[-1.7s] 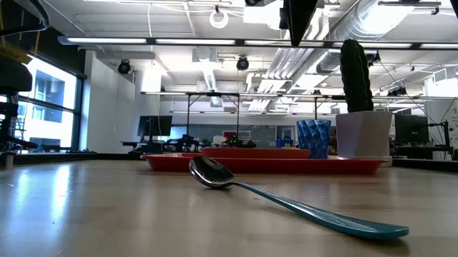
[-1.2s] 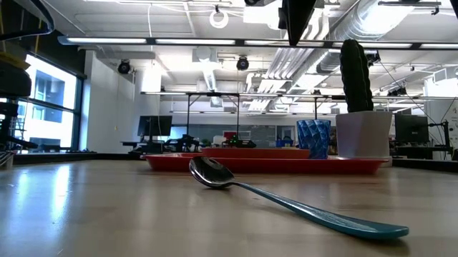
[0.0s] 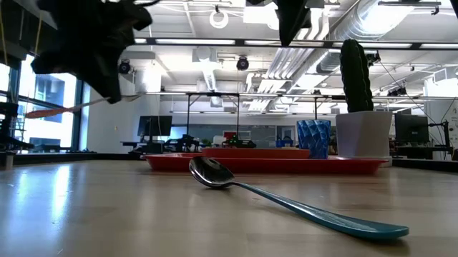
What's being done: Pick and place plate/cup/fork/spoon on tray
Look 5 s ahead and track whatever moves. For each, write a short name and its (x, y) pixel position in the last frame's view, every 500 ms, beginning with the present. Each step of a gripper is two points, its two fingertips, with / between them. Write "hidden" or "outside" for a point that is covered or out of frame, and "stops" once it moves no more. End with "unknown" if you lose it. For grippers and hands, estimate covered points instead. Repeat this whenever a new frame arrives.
fork with orange handle: (82, 106) (137, 108) (165, 108) (167, 123) (170, 139) (172, 149) (172, 151) (172, 153) (172, 155) (172, 155) hidden
robot's left gripper: (117, 103)/(117, 102) (153, 106)/(153, 106) (173, 105)/(174, 105) (176, 124)/(176, 124) (185, 142)/(185, 141) (176, 154)/(177, 153) (175, 153)/(175, 153) (175, 153)/(176, 153) (175, 153)/(175, 153) (173, 153)/(176, 152) (181, 135)/(184, 133)
robot's right gripper: (284, 42)/(285, 46) (278, 49)/(280, 52) (280, 67)/(282, 68) (285, 79)/(287, 80) (284, 83)/(287, 84) (284, 83)/(286, 84) (282, 83)/(284, 84) stops

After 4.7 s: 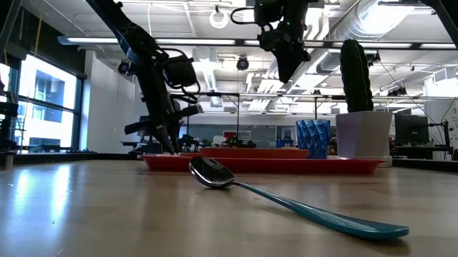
spoon with teal handle: (293, 201) (293, 201) (293, 201) (293, 201) (293, 201) (293, 201) (294, 200) (296, 198) (298, 196) (229, 161) (152, 137)
robot's left gripper: (173, 153)/(176, 152) (183, 111)/(186, 109) (160, 64)/(162, 63) (144, 54)/(145, 52) (141, 56)/(142, 54) (141, 56)/(142, 54) (139, 58)/(140, 56) (139, 58)/(140, 56) (139, 58)/(140, 56) (139, 58)/(140, 56) (128, 47)/(128, 45)
robot's right gripper: (281, 83)/(284, 84) (279, 78)/(282, 80) (280, 59)/(284, 62) (272, 20)/(280, 26) (264, 17)/(281, 31) (246, 85)/(267, 94) (233, 137)/(257, 144) (237, 194)/(262, 195) (252, 195)/(254, 195) (213, 164)/(214, 164) (150, 137)/(150, 137)

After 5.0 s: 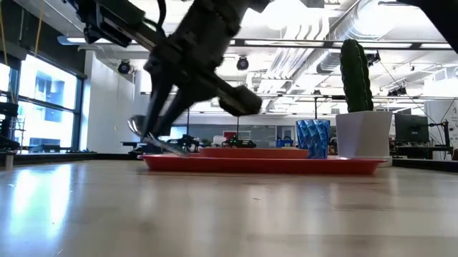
spoon with teal handle: (152, 137) (135, 96) (161, 101) (177, 100) (184, 114) (178, 130) (179, 137) (183, 143) (186, 149) (188, 151) (188, 156)
robot's right gripper: (150, 137)/(150, 137) (140, 89)/(140, 89) (164, 101)/(164, 101) (186, 91)/(186, 91) (190, 110)/(190, 110) (183, 125)/(183, 125) (180, 140)/(180, 140) (183, 149)/(183, 149) (186, 150)/(186, 150) (187, 151)/(187, 151) (186, 157)/(186, 157)

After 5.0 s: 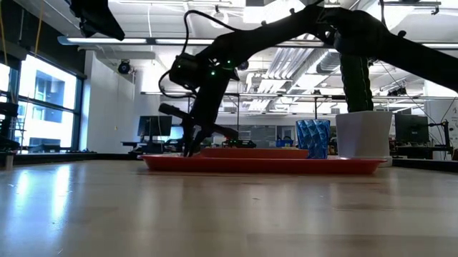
robot's left gripper: (124, 40)/(124, 38) (124, 40)/(124, 38) (124, 40)/(124, 38) (124, 40)/(124, 38) (122, 42)/(122, 40) (119, 45)/(119, 43) (129, 63)/(129, 62) (156, 90)/(157, 89) (168, 122)/(169, 121) (173, 142)/(175, 142) (181, 152)/(183, 151)
robot's right gripper: (186, 157)/(186, 157) (187, 159)/(187, 159) (186, 159)/(188, 160) (180, 155)/(186, 158) (173, 141)/(178, 144) (170, 100)/(176, 104) (195, 52)/(200, 55) (221, 19)/(225, 23) (243, 4)/(246, 7) (249, 8)/(252, 11) (249, 9)/(252, 11)

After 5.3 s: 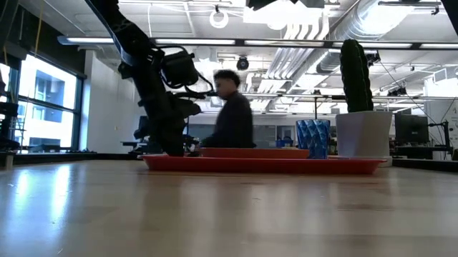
robot's left gripper: (179, 160)/(181, 159) (178, 161)/(181, 160) (179, 161)/(181, 160) (179, 161)/(181, 160) (179, 161)/(181, 160) (178, 161)/(181, 160) (175, 162)/(178, 161) (178, 166)/(181, 165) (194, 153)/(196, 152) (198, 158)/(200, 157) (196, 164)/(198, 164)

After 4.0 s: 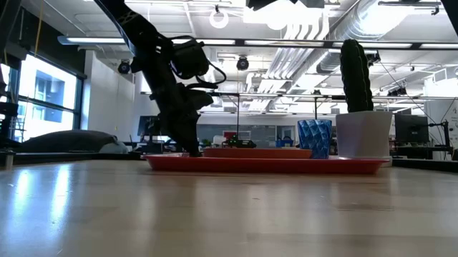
robot's left gripper: (194, 153)/(196, 152) (198, 158)/(200, 157) (196, 164)/(198, 164) (191, 165)/(193, 165) (189, 161)/(190, 161) (187, 153)/(189, 152) (180, 97)/(181, 96) (151, 49)/(152, 47) (131, 42)/(131, 39) (124, 67)/(123, 65) (123, 84)/(122, 82)
robot's right gripper: (249, 9)/(252, 11) (249, 9)/(252, 12) (250, 10)/(253, 12) (250, 10)/(253, 12) (250, 10)/(253, 12) (250, 10)/(253, 12) (251, 11)/(255, 13) outside outside outside outside

